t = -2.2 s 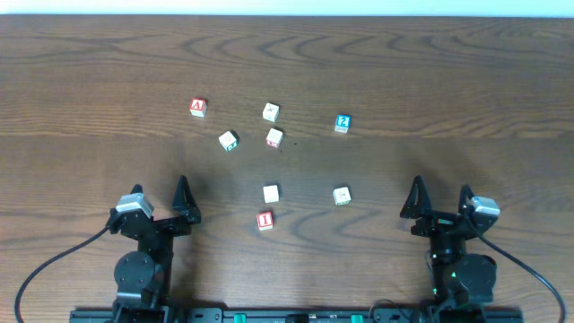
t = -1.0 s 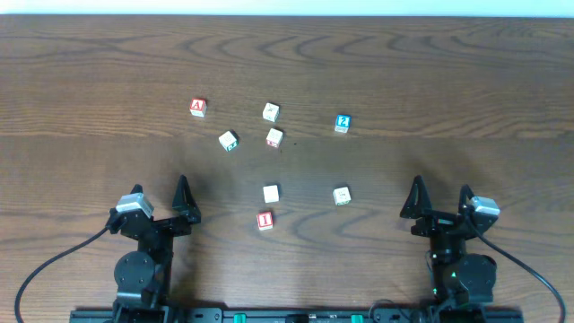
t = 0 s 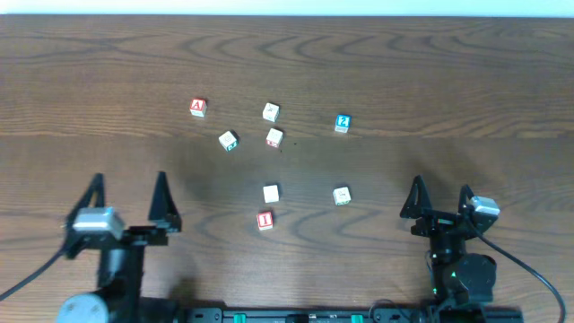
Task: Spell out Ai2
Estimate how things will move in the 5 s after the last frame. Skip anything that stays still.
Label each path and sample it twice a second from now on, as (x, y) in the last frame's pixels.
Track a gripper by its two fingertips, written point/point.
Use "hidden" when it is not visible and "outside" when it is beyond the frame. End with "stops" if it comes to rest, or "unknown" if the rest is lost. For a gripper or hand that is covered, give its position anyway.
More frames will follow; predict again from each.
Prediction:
left gripper: (99, 173)/(162, 171) (25, 118)/(145, 120) (58, 118)/(161, 118) (112, 108)/(187, 108) (115, 106)/(187, 106) (117, 103)/(181, 103) stops
right gripper: (418, 176)/(465, 185) (421, 172)/(468, 178) (436, 117)/(513, 121) (366, 153)/(430, 160) (286, 212)/(328, 203) (253, 231)/(289, 217) (245, 232)/(277, 219) (250, 230)/(274, 221) (252, 225)/(272, 218) (253, 220)/(270, 215) (263, 174)/(280, 170)

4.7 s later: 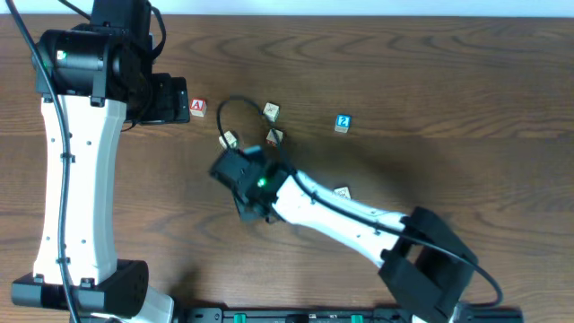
white block with red side: (274, 137) hidden (274, 137) (274, 137) (274, 137) (274, 137) (274, 137) (274, 137) (268, 136) (262, 136) (262, 136)
right gripper: (250, 209)/(266, 205) (270, 160)/(287, 157) (283, 146)/(300, 145) (287, 140)/(303, 141) (287, 141)/(302, 142) (287, 142)/(302, 143) (288, 142)/(303, 143) (288, 143)/(303, 143) (276, 141)/(309, 141) (270, 138)/(312, 137) (282, 129)/(327, 128)

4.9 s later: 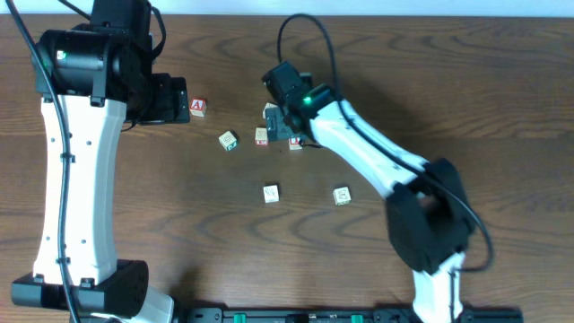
left gripper: (117, 103)/(181, 103) (75, 137)/(161, 130) (108, 99)/(179, 99) (154, 85)/(203, 89) (179, 90)/(217, 95) (183, 98)/(216, 102) (186, 102)/(211, 105) (190, 107)/(205, 109) (185, 98)/(202, 98) (197, 95)/(215, 94) (259, 120)/(276, 122)
right gripper: (273, 128)/(314, 127) (320, 132)/(378, 133) (366, 155)/(441, 160) (370, 162)/(448, 167) (371, 166)/(450, 170) (371, 166)/(450, 170) (372, 167)/(451, 171) (372, 168)/(451, 172) (372, 168)/(451, 172) (380, 172)/(460, 178) (411, 192)/(495, 206)

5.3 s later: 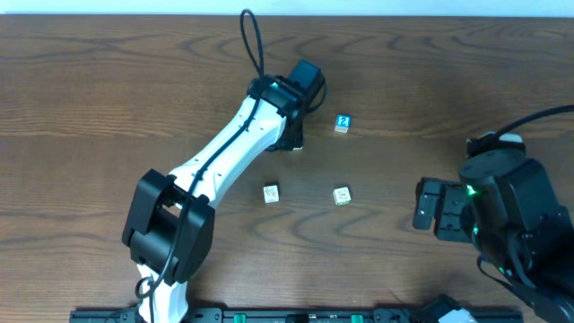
left gripper: (277, 142)/(293, 143) (277, 158)/(292, 157) (275, 159)/(291, 157) (265, 146)/(280, 144) (265, 142)/(280, 140) (265, 146)/(282, 144) (264, 150)/(286, 148) (259, 148)/(283, 146) (255, 142)/(278, 140) (252, 135)/(275, 133) (251, 131)/(273, 130)
right gripper: (422, 204)/(507, 219) (422, 204)/(507, 219) (422, 203)/(507, 218) (419, 198)/(502, 214) (414, 193)/(495, 209) (420, 198)/(502, 216) (421, 199)/(503, 217) stops

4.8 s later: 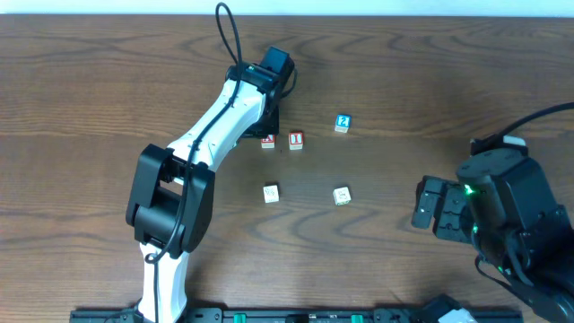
red letter A block: (267, 140) (268, 140) (268, 140) (271, 140) (274, 140) (276, 140) (278, 140) stops
left gripper: (250, 130)/(273, 128) (251, 133)/(273, 132) (252, 137)/(273, 135) (253, 137)/(274, 135) (254, 137)/(275, 135) (254, 137)/(276, 135) (255, 137)/(276, 135) (255, 137)/(276, 135) (255, 137)/(277, 135) (245, 131)/(269, 129) (231, 123)/(259, 120)

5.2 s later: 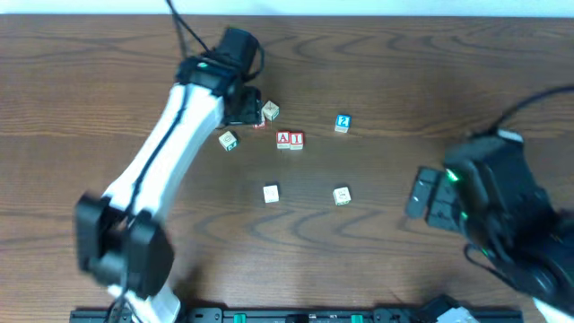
blue number 2 block: (343, 124) (343, 124) (343, 124) (343, 124) (343, 124) (343, 124) (346, 124) hidden hidden hidden (370, 232)
left gripper: (226, 119)/(255, 117) (163, 137)/(224, 135) (130, 161)/(209, 154) (130, 163)/(209, 156) (130, 163)/(209, 156) (131, 162)/(210, 155) (131, 162)/(210, 155) (131, 165)/(210, 158) (132, 168)/(211, 162) (132, 171)/(210, 165) (132, 172)/(210, 167)
right gripper: (417, 193)/(495, 217) (348, 120)/(409, 131) (336, 102)/(390, 115) (325, 117)/(371, 128) (331, 118)/(366, 125) (334, 122)/(361, 127) (338, 122)/(355, 125) (360, 129)/(380, 132) (368, 150)/(398, 153) (359, 170)/(402, 177) (354, 182)/(405, 191)

